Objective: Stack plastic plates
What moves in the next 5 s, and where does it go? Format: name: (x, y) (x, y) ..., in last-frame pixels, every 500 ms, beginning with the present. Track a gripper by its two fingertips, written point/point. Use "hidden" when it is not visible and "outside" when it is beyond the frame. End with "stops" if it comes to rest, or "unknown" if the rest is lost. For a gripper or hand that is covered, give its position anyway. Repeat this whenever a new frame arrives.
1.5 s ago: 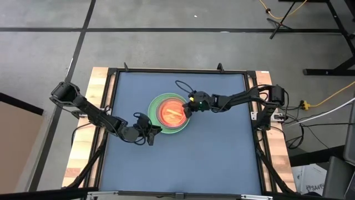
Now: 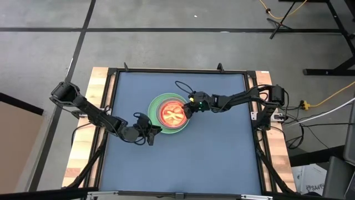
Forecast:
robot's left gripper: (161, 128)/(162, 129) (161, 128)/(162, 130) (166, 124)/(167, 126) (161, 110)/(161, 113) (145, 101)/(145, 104) (133, 95)/(133, 98) (125, 94)/(125, 97) (123, 93)/(123, 96) (124, 94)/(124, 97) (133, 100)/(133, 103) (136, 102)/(136, 105)
robot's right gripper: (182, 107)/(184, 105) (183, 103)/(185, 102) (185, 93)/(186, 92) (186, 84)/(186, 81) (203, 81)/(203, 78) (224, 84)/(224, 80) (239, 91)/(239, 87) (247, 97)/(247, 94) (244, 101)/(244, 98) (234, 102)/(234, 98) (227, 103)/(227, 100)

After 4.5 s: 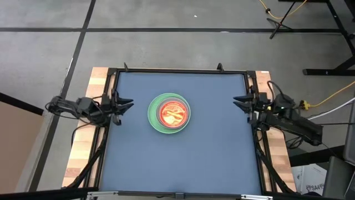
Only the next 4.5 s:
robot's right gripper: (234, 102)/(234, 98) (227, 103)/(227, 100) (225, 105)/(225, 102) stops

